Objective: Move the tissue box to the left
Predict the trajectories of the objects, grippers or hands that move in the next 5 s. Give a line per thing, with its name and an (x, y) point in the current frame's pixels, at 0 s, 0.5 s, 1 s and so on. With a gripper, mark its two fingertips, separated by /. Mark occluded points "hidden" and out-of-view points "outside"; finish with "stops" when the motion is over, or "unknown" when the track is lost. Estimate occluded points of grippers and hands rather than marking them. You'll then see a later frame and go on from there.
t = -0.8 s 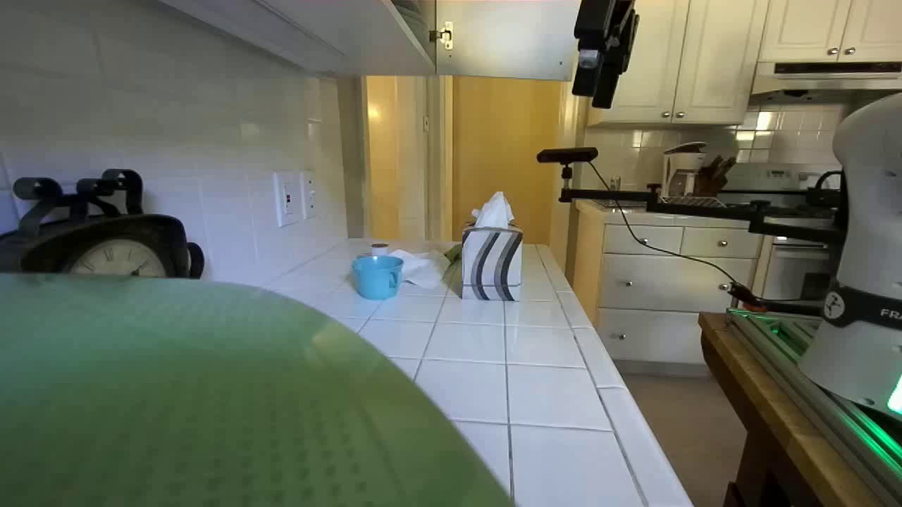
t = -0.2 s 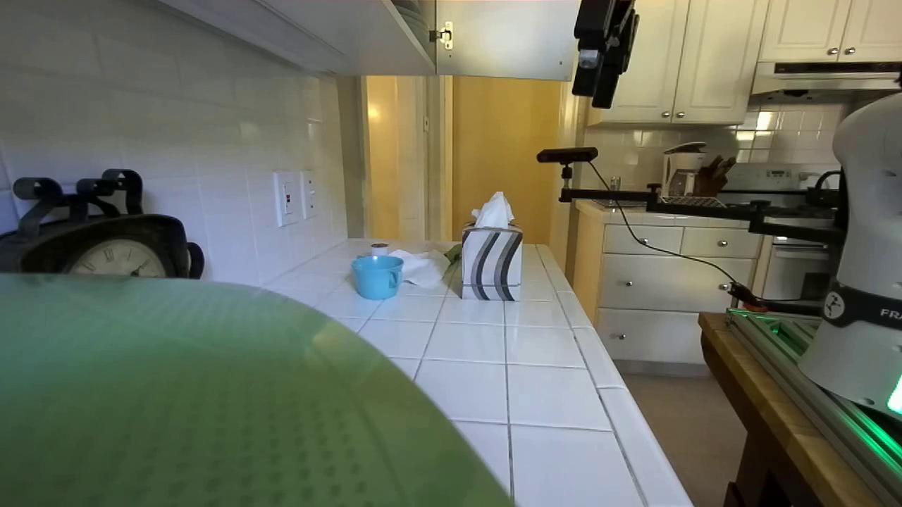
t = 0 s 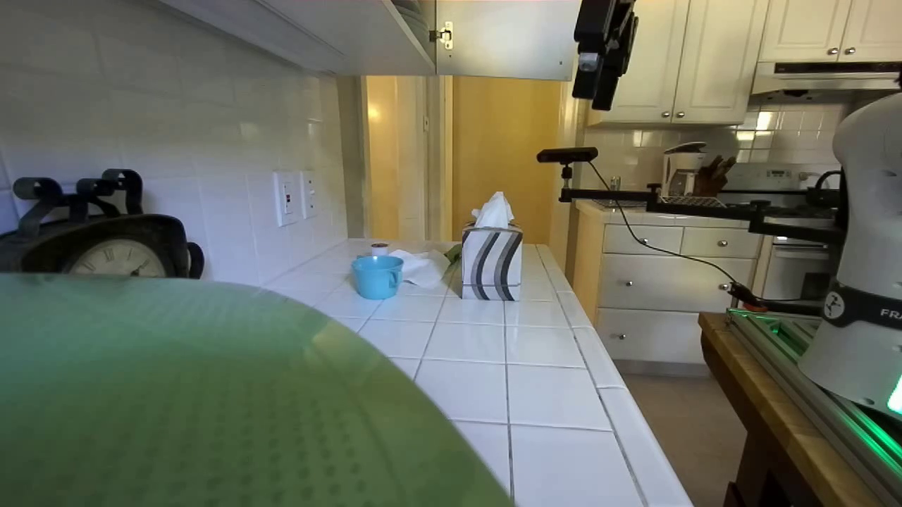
striped tissue box: (492, 259) (492, 259) (492, 259) (492, 259) (492, 259) (492, 259) (492, 259) (492, 259) (489, 261) (485, 263) (471, 258)
gripper: (598, 109)/(583, 99) (564, 152)/(563, 151) (526, 190)/(526, 198) (517, 209)/(515, 222) (508, 210)/(504, 224) (508, 214)/(503, 229) (494, 221)/(487, 234) (487, 226)/(480, 240) (484, 235)/(479, 244) (480, 238)/(478, 242) (466, 235)/(468, 239)

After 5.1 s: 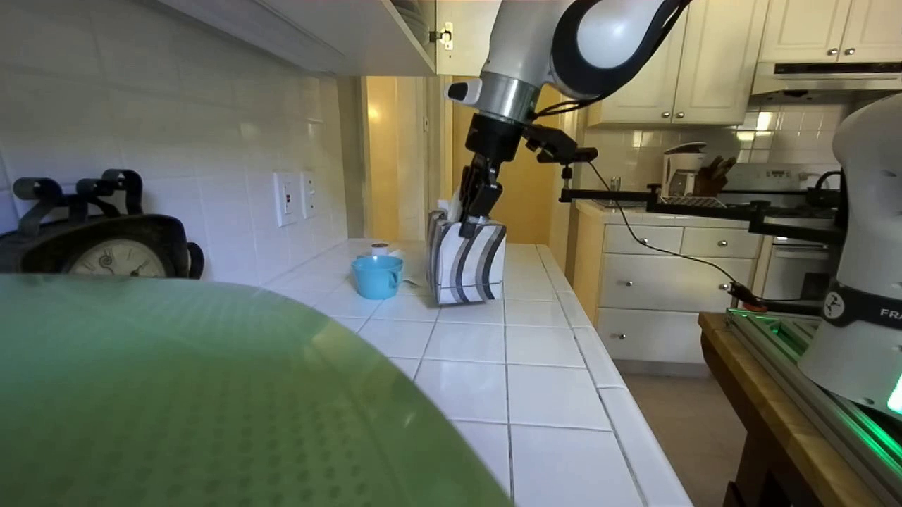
striped tissue box: (467, 256) (457, 264) (447, 273) (436, 280) (401, 282) (363, 284) (345, 291) (344, 303) stops
gripper: (462, 231)/(465, 235) (449, 223)/(455, 227) (451, 225)/(459, 228) (456, 247)/(467, 250) (431, 244)/(444, 248) (392, 245)/(406, 249) (374, 256)/(388, 259) (360, 255)/(393, 262) (339, 214)/(408, 231) (391, 210)/(452, 221) (443, 180)/(490, 193)

